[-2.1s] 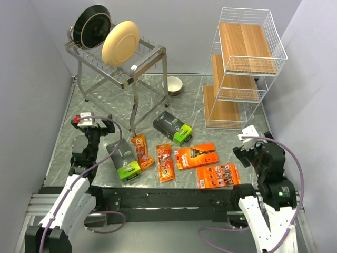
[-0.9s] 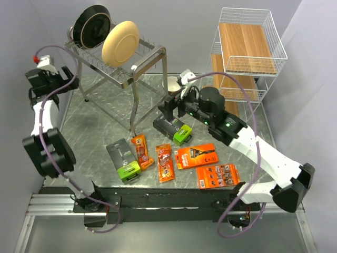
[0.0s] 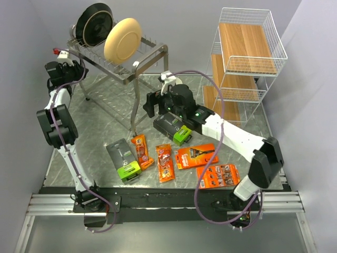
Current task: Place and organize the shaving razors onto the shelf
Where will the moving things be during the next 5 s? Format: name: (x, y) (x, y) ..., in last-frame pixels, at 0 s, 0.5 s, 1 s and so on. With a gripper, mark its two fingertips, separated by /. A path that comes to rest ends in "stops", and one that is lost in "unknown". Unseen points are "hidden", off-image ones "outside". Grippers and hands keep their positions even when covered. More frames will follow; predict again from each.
metal dish rack: (122, 76) (123, 73) (114, 71) (99, 75) (98, 78) (96, 75) (95, 73) stops
black plate: (94, 25) (94, 26) (87, 25) (67, 30) (64, 38) (60, 38) stops
yellow plate: (123, 41) (127, 39) (126, 31) (110, 30) (107, 37) (103, 39) (102, 36) stops
robot's left gripper: (84, 69)/(88, 69) (84, 72)/(87, 72) (74, 79)/(78, 77) (59, 92)/(64, 89) (59, 96)/(63, 94) (57, 93)/(61, 90) (49, 94)/(61, 82) (52, 100)/(64, 86) (132, 90)/(143, 94) (174, 87)/(184, 93) (169, 80)/(180, 88)
robot's right gripper: (144, 106)/(159, 99) (144, 107)/(159, 100) (139, 102)/(155, 96) (136, 101)/(151, 95) (140, 108)/(154, 102) (137, 107)/(150, 101) (134, 104)/(147, 97) (149, 101)/(165, 93) (199, 110)/(218, 108) (219, 100)/(237, 100) (214, 87)/(228, 87)

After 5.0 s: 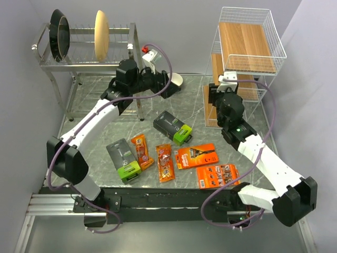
white wire shelf with wooden tiers: (240, 67) (242, 68) (242, 68) (241, 68) (239, 65) (239, 66) (240, 69) (243, 75) (246, 75) (248, 74) (250, 74)
robot's left gripper: (169, 80)/(180, 88) (183, 61)/(194, 69) (192, 70)/(202, 78) (176, 81)/(185, 85) (178, 80)/(187, 84) (178, 82)/(187, 86) (180, 77)/(189, 82) (195, 84)/(204, 92) (206, 87)/(212, 93) (196, 90)/(203, 97) (204, 71)/(211, 81)
robot's right gripper: (214, 87)/(227, 87) (235, 89)/(235, 89) (233, 97)/(246, 96) (216, 91)/(230, 89) (220, 84)/(231, 83) (212, 77)/(224, 77) (221, 83)/(221, 83) (239, 100)/(239, 100) (245, 101)/(245, 101) (256, 100)/(256, 100) (260, 99)/(260, 99)

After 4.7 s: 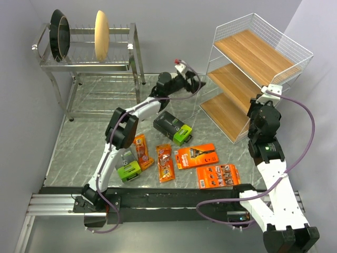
white wire shelf with wooden tiers: (250, 74) (250, 74) (248, 73) (241, 74) (231, 73) (227, 71) (225, 68) (223, 66) stops
robot's left gripper: (197, 75)/(205, 83) (207, 79)/(213, 88) (205, 83)/(205, 83) (198, 87)/(198, 87) (187, 92)/(187, 92) (177, 93)/(183, 96) (171, 100)/(181, 104) (161, 117)/(174, 124) (154, 125)/(167, 126) (150, 132)/(163, 127) (160, 133)/(170, 125)
robot's right gripper: (259, 100)/(259, 100) (260, 99)/(260, 99) (254, 105)/(268, 106) (263, 117)/(263, 117) (256, 114)/(256, 114) (253, 103)/(253, 103) (252, 102)/(252, 102) (235, 115)/(252, 107) (195, 138)/(204, 124) (181, 126)/(191, 116) (178, 130)/(184, 125)

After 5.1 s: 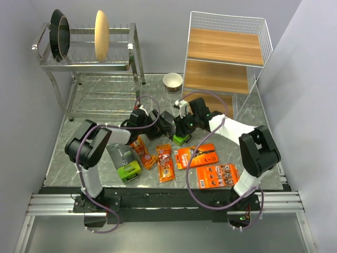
black and green razor box: (173, 128) (176, 127) (178, 127) (176, 127) (174, 128) (170, 128) (176, 127) (193, 126) (209, 125) (220, 120) (221, 120)
robot's left gripper: (162, 134)/(171, 125) (168, 134)/(173, 130) (172, 131)/(172, 131) (169, 132)/(169, 132) (167, 132)/(167, 132) (161, 135)/(161, 135) (158, 136)/(163, 133) (158, 137)/(167, 135) (160, 136)/(170, 137) (160, 137)/(170, 139) (161, 138)/(172, 140)
robot's right gripper: (176, 135)/(181, 131) (177, 135)/(183, 131) (188, 127)/(201, 127) (182, 132)/(193, 135) (180, 132)/(190, 137) (175, 134)/(184, 139) (177, 135)/(182, 139) (204, 135)/(210, 138) (216, 137)/(219, 142) (223, 124)/(224, 131) (224, 118)/(226, 130)

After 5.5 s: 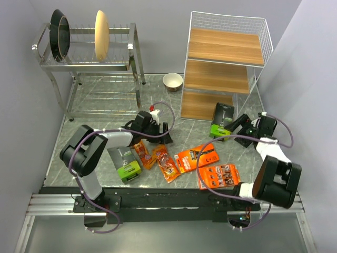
black and green razor box: (222, 121) (222, 121) (221, 120) (221, 113) (220, 109) (222, 106) (222, 104) (225, 104) stops
robot's left gripper: (160, 139)/(172, 141) (158, 137)/(171, 139) (158, 137)/(170, 139) (158, 137)/(171, 139) (158, 137)/(171, 139) (156, 138)/(169, 141) (155, 139)/(168, 142) (154, 139)/(167, 142) (153, 140)/(166, 144) (124, 126)/(140, 125) (95, 151)/(108, 140)
robot's right gripper: (226, 127)/(235, 138) (219, 134)/(219, 134) (223, 138)/(223, 138) (225, 125)/(225, 125) (222, 120)/(222, 120) (205, 116)/(205, 116) (208, 111)/(208, 111) (215, 108)/(215, 108) (214, 108)/(214, 108) (186, 128)/(191, 116) (142, 130)/(148, 123)

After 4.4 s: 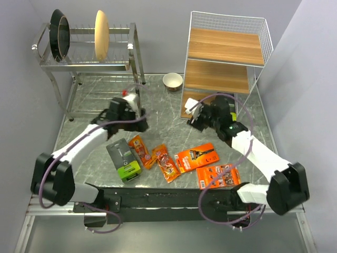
black and green razor box: (124, 160) (124, 160) (127, 158) (133, 151) (133, 150) (132, 152) (126, 158) (133, 155) (133, 154) (131, 153) (134, 151)
small orange razor pack: (142, 152) (142, 152) (145, 151) (152, 146) (153, 145) (154, 146) (156, 146) (156, 146) (157, 146) (158, 146) (160, 145)
robot's left gripper: (132, 125)/(147, 127) (94, 147)/(108, 136) (108, 154)/(114, 147) (117, 147)/(117, 147) (115, 148)/(115, 148) (113, 151)/(115, 147) (113, 159)/(119, 150) (122, 154)/(126, 146) (120, 153)/(123, 147) (119, 151)/(119, 146) (121, 148)/(121, 144)
robot's right gripper: (191, 122)/(197, 111) (146, 129)/(152, 121) (126, 143)/(134, 140) (129, 147)/(138, 145) (133, 141)/(141, 137) (137, 148)/(139, 146) (132, 153)/(132, 153) (140, 150)/(142, 148) (134, 153)/(141, 151) (134, 153)/(141, 151) (135, 158)/(145, 156)

